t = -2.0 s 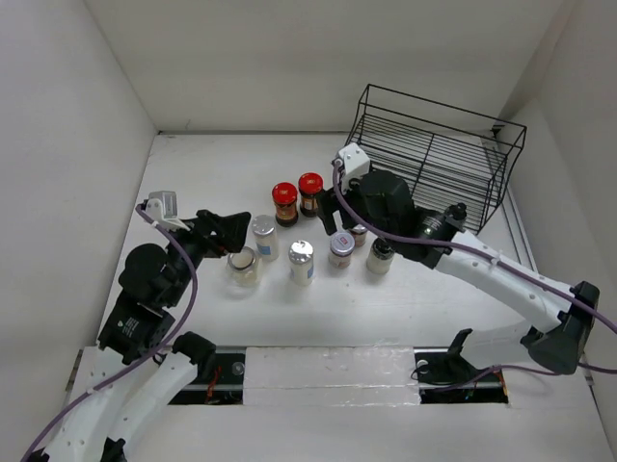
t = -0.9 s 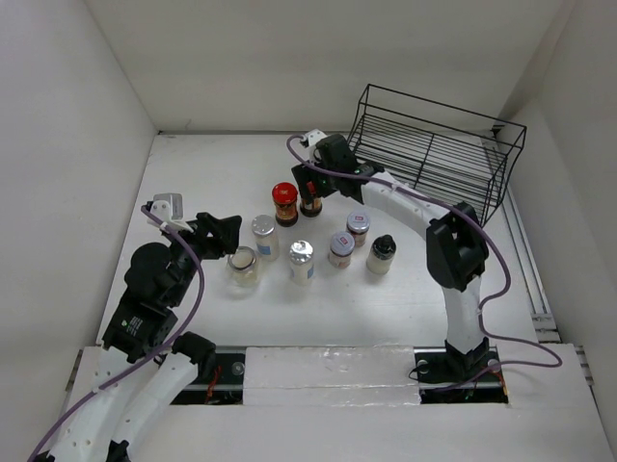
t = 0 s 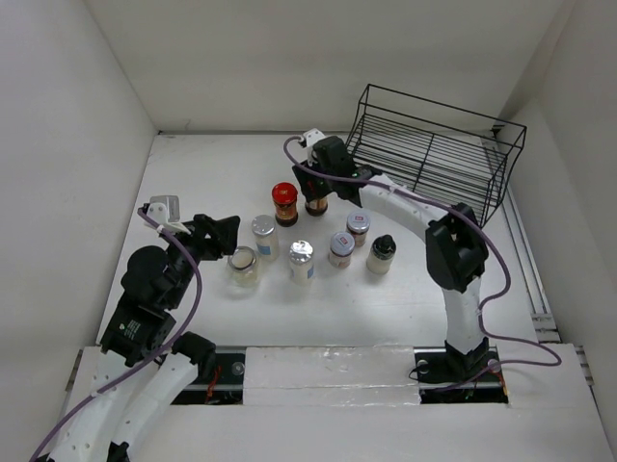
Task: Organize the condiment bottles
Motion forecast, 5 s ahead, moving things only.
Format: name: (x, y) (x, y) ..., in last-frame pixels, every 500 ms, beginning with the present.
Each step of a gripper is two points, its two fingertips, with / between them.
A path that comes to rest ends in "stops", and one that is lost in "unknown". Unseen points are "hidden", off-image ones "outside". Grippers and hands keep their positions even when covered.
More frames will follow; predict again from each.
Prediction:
red-lidded sauce jar: (316, 193) (355, 95) (399, 76) (389, 96) (373, 108) stops
red-lidded sauce jar: (285, 204) (285, 204) (285, 204) (285, 204) (285, 204) (285, 204) (285, 204) (285, 204) (291, 199) (335, 156) (417, 90)
robot's right gripper: (304, 187)/(324, 176) (346, 76)/(372, 69) (396, 51)/(421, 53) (384, 73)/(407, 74) (362, 91)/(386, 89) (377, 73)/(395, 71) (297, 188)/(321, 172) (275, 203)/(298, 185) (277, 205)/(295, 191) (319, 122)/(342, 112) (418, 57)/(445, 56)

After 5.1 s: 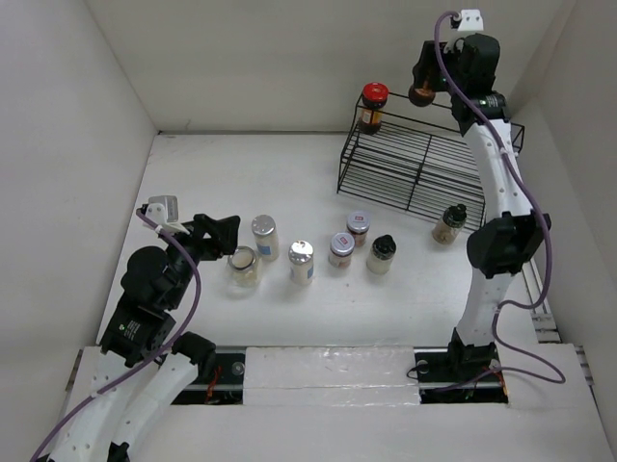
red-lidded sauce jar: (426, 83) (415, 97) (405, 107) (404, 115) stops
silver-lidded shaker with blue label: (301, 262) (301, 262) (301, 262) (301, 262) (301, 262) (301, 262) (301, 262) (306, 250) (408, 102) (446, 100) (441, 112)
robot's right gripper: (415, 65)/(442, 64) (407, 78)/(431, 78) (390, 99)/(413, 98) (387, 102)/(415, 101) (413, 106)/(415, 106) (296, 254)/(318, 230) (292, 263)/(314, 242) (295, 242)/(313, 228) (413, 85)/(438, 85) (449, 84)/(473, 87) (431, 104)/(452, 106)

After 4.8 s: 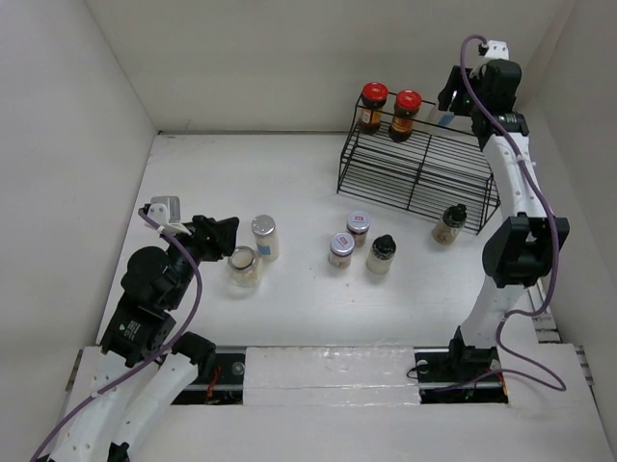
silver-lidded shaker with blue label: (444, 109) (434, 117) (432, 118) stops
silver-lidded shaker with blue label: (265, 238) (265, 238) (265, 238) (265, 238) (272, 234) (425, 115) (454, 105) (456, 119) (454, 123) stops
robot's left gripper: (217, 216)/(235, 216) (217, 216)/(235, 216) (217, 216)/(235, 215) (216, 216)/(234, 216) (216, 216)/(234, 215) (216, 217)/(234, 216) (216, 217)/(234, 216) (217, 217)/(235, 216) (217, 217)/(234, 216) (213, 216)/(231, 215) (192, 218)/(212, 212)
robot's right gripper: (441, 93)/(463, 95) (427, 94)/(458, 97) (320, 148)/(341, 137) (259, 238)/(279, 214) (253, 229)/(268, 214) (404, 87)/(430, 85) (479, 87)/(503, 93) (466, 93)/(489, 98) (451, 93)/(480, 100) (372, 124)/(374, 123) (290, 240)/(315, 220)

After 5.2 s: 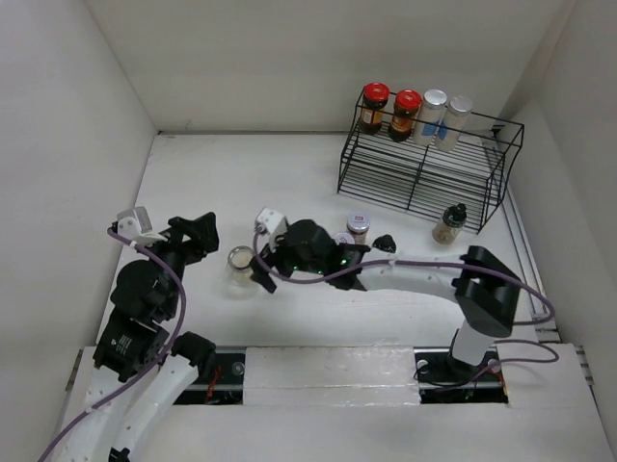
wide clear glass jar: (243, 267) (229, 264) (227, 261) (225, 258) (228, 256) (266, 239) (340, 146) (357, 140) (370, 136) stops
robot's left gripper: (185, 220)/(210, 211) (178, 223)/(203, 212) (177, 224)/(201, 213) (173, 224)/(197, 214) (174, 223)/(198, 214) (174, 223)/(198, 214) (175, 223)/(199, 214) (177, 222)/(201, 213) (179, 221)/(204, 212) (183, 220)/(207, 212) (188, 219)/(213, 211)
robot's right gripper: (252, 273)/(271, 246) (231, 272)/(250, 245) (219, 267)/(238, 242) (213, 261)/(232, 239) (213, 253)/(231, 236) (247, 236)/(268, 220) (336, 135)/(363, 129) (365, 121)/(390, 117) (360, 126)/(392, 121) (368, 207)/(388, 205) (374, 238)/(400, 236)

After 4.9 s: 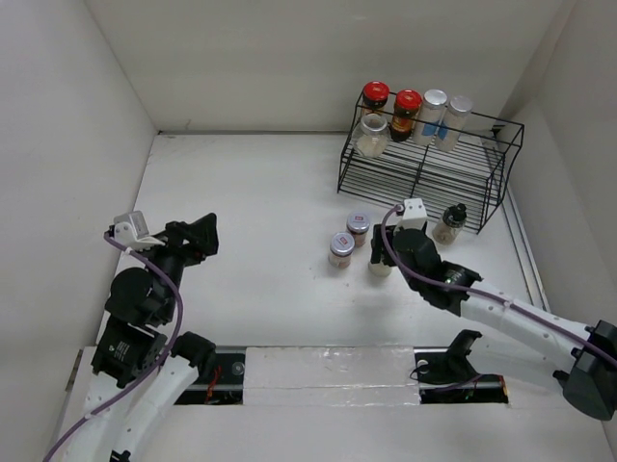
black-capped bottle of white seasoning: (381, 254) (390, 223) (402, 187) (408, 146) (407, 142) stops
black-capped bottle of brown seasoning: (448, 224) (448, 224) (448, 224) (448, 224) (448, 224) (448, 224) (443, 218) (436, 208) (434, 182) (431, 149) (431, 148)
robot's right gripper: (373, 238)/(400, 236) (382, 238)/(392, 237) (404, 181)/(415, 182) (414, 124)/(424, 125) (399, 123)/(430, 125) (453, 204)/(475, 213) (454, 205)/(474, 214) (445, 207)/(454, 210) (457, 150)/(468, 153) (439, 131)/(449, 134) (437, 126)/(463, 132)

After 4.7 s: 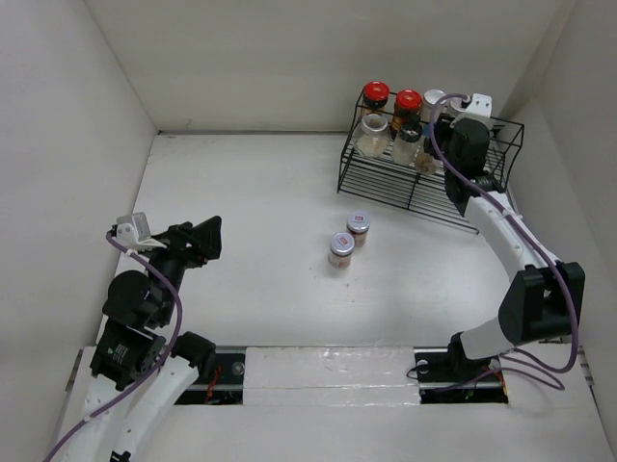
small white-lidded jar: (340, 249) (340, 249) (340, 249) (340, 249) (358, 223) (458, 172) (463, 162) stops
small white-lidded jar: (357, 229) (357, 229) (357, 229) hidden (357, 229) (357, 229) (357, 229) (357, 229) (357, 229) (362, 225) (429, 186)
robot's right gripper: (435, 131)/(452, 135) (421, 146)/(422, 146) (337, 247)/(366, 231) (327, 255)/(354, 240) (341, 229)/(363, 219) (467, 157)/(493, 164) (451, 154)/(477, 160) (460, 142)/(468, 144) (356, 211)/(386, 202) (349, 224)/(367, 217) (421, 163)/(447, 164)

